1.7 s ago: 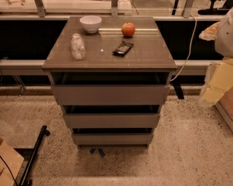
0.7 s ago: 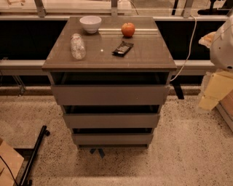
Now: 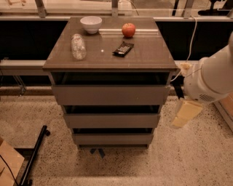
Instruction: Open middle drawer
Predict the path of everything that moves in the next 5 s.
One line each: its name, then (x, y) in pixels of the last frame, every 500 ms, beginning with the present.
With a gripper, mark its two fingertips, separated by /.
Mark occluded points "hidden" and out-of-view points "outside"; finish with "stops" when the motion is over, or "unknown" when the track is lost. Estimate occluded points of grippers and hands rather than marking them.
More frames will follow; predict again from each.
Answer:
robot gripper: (180, 65)/(175, 126) (173, 69)/(168, 126) (168, 76)/(163, 131) (163, 85)/(155, 138) (157, 90)/(145, 140) (154, 94)/(141, 139) (153, 98)/(137, 140) (151, 100)/(133, 139) (148, 102)/(130, 137) (146, 105)/(128, 137) (145, 107)/(127, 139)

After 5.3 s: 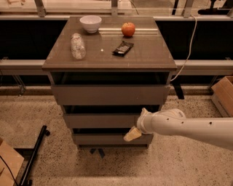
robot gripper: (144, 109)/(125, 139) (144, 110)/(124, 137) (145, 109)/(126, 133) (145, 107)/(127, 128) (143, 108)/(126, 126) (139, 111)/(130, 123) (137, 112)/(131, 122) (137, 112)/(131, 122) (137, 112)/(130, 122) (137, 112)/(130, 123) (141, 113)/(129, 129)

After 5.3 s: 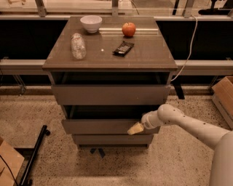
grey drawer: (111, 117) (111, 118) (111, 118) (111, 118) (111, 118) (111, 120) (111, 122) (111, 124) stops
robot gripper: (143, 114)/(129, 133) (142, 116)/(131, 130) (140, 117)/(133, 126) (141, 117)/(132, 129) (144, 114)/(130, 136) (146, 119)/(133, 138) (145, 123)/(137, 137) (144, 127)/(139, 136) (143, 128)/(139, 137) (143, 128)/(139, 137) (145, 129)/(140, 140)

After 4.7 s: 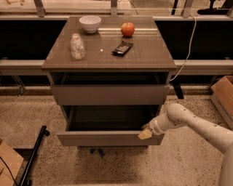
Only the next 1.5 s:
grey drawer: (111, 124) (112, 126) (111, 128) (111, 133)
robot gripper: (143, 128)/(139, 137) (146, 130)/(141, 142) (151, 133)/(146, 149) (152, 141)/(150, 152)

